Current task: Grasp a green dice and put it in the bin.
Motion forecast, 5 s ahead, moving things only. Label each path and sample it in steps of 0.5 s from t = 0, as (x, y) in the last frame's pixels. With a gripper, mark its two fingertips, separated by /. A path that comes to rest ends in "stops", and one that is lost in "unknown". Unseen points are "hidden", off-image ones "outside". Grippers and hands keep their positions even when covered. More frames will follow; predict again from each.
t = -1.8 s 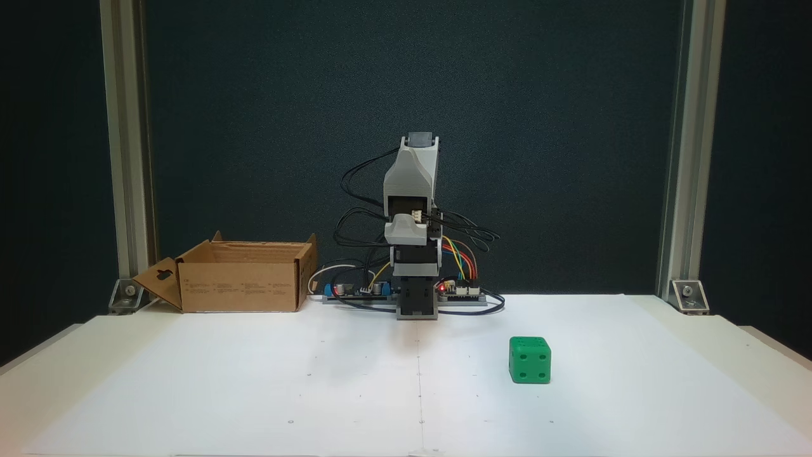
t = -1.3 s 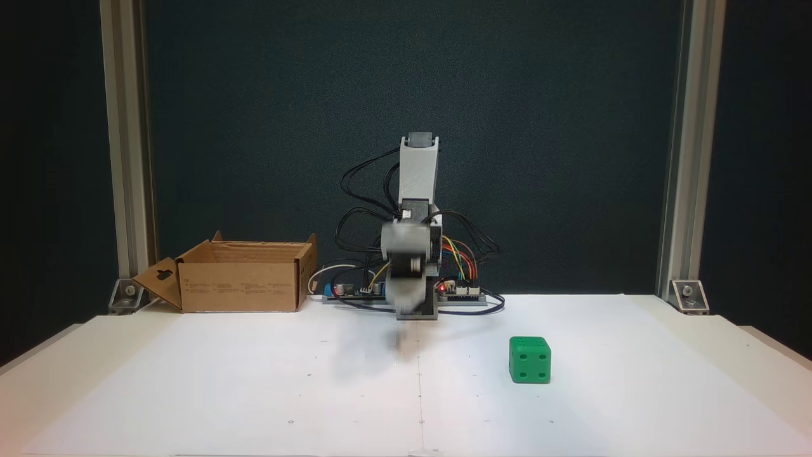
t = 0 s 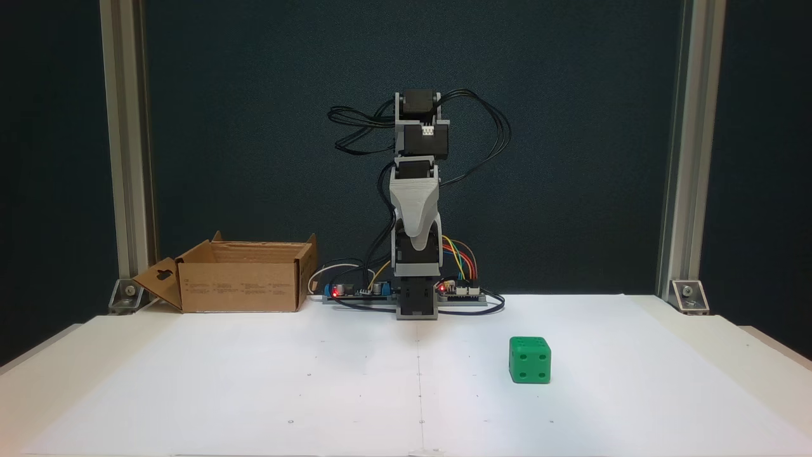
grey robot gripper: (415, 234)/(419, 248) (445, 225)/(445, 236) (498, 214)/(489, 227) (524, 222)/(513, 233) (529, 264)/(520, 264) (529, 292)/(522, 286) (532, 305)/(525, 297) (536, 317)/(527, 308) (538, 332)/(529, 320) (536, 352)/(527, 335) (537, 364)/(527, 344)

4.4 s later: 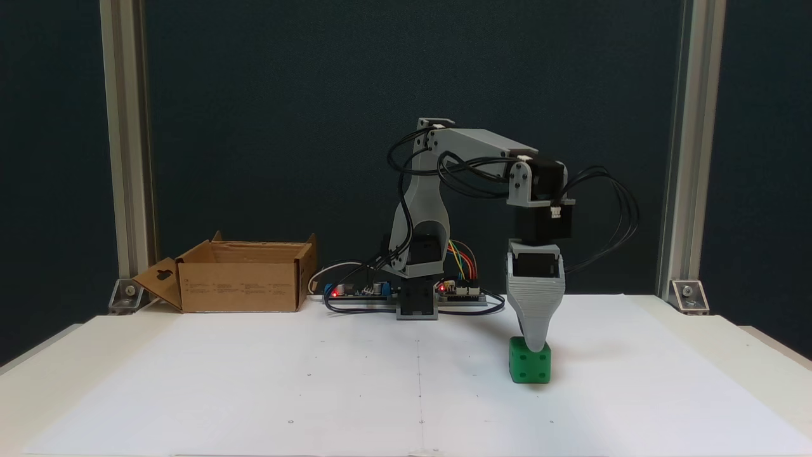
green dice: (530, 359) (530, 359) (530, 359) (530, 359) (530, 359) (530, 360) (535, 315) (518, 252) (344, 206) (247, 204) (244, 220)
grey robot gripper: (535, 349)/(527, 334) (537, 361)/(527, 342) (538, 373)/(528, 350) (536, 383)/(526, 356) (533, 385)/(525, 359) (534, 384)/(526, 360) (538, 336)/(531, 317) (520, 268)/(513, 257) (320, 217)/(358, 221) (222, 212)/(266, 219) (221, 229)/(265, 233)

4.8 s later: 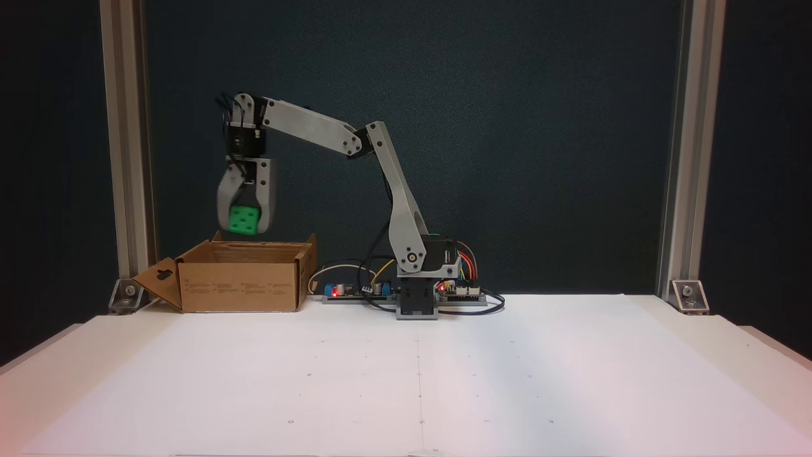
grey robot gripper: (225, 227)/(263, 230) (214, 232)/(268, 239) (203, 207)/(260, 222) (193, 182)/(253, 206) (285, 149)/(328, 189) (384, 193)/(399, 225) (402, 270)/(412, 293) (396, 170)/(402, 251) (397, 202)/(402, 278) (400, 223)/(405, 297) (407, 227)/(411, 300)

